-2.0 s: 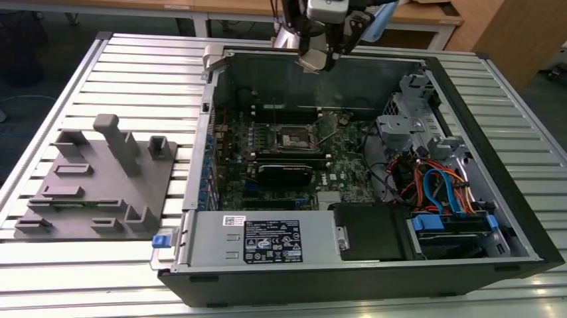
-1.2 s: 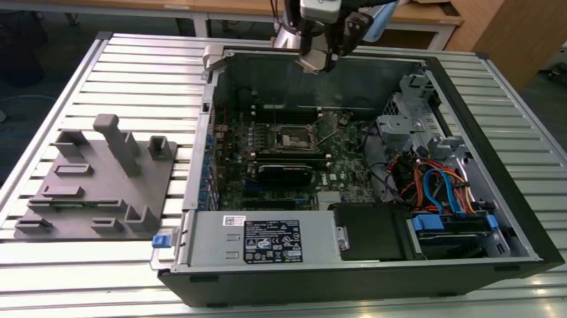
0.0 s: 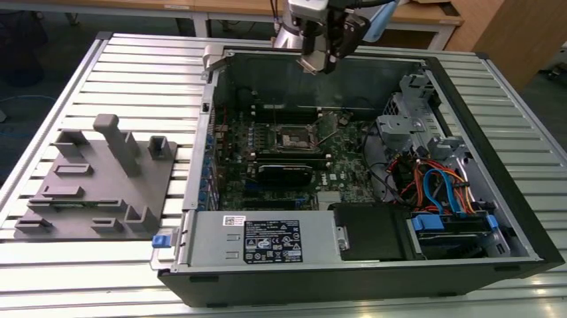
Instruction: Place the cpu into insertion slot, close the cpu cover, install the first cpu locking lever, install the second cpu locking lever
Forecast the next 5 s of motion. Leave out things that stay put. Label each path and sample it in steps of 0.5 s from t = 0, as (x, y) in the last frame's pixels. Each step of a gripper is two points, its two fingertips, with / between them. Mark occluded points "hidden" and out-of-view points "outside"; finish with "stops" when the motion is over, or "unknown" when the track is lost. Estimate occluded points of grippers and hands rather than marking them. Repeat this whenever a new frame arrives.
gripper: (325, 81)/(307, 66) (324, 81)/(308, 66) (324, 82)/(308, 66) (323, 82)/(308, 66) (322, 83)/(308, 67) (321, 84)/(308, 68) (320, 85)/(307, 68) (318, 86)/(307, 69) (317, 87)/(308, 70) stops

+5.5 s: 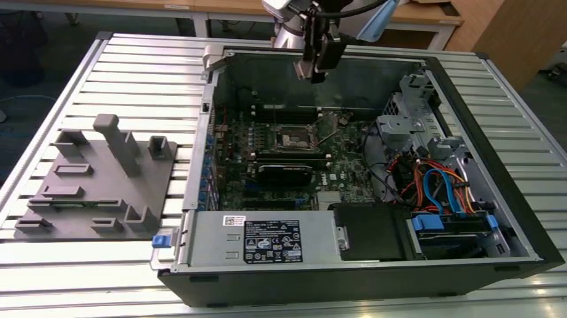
silver CPU chip: (308, 72) (308, 73) (308, 75) (307, 76) (307, 78) (306, 81) (306, 85) stops
gripper: (314, 91)/(307, 73) (313, 93)/(307, 75) (312, 95)/(307, 77) (312, 96)/(307, 79) (311, 98)/(307, 81) (311, 101)/(306, 84) (310, 104)/(306, 87) stops

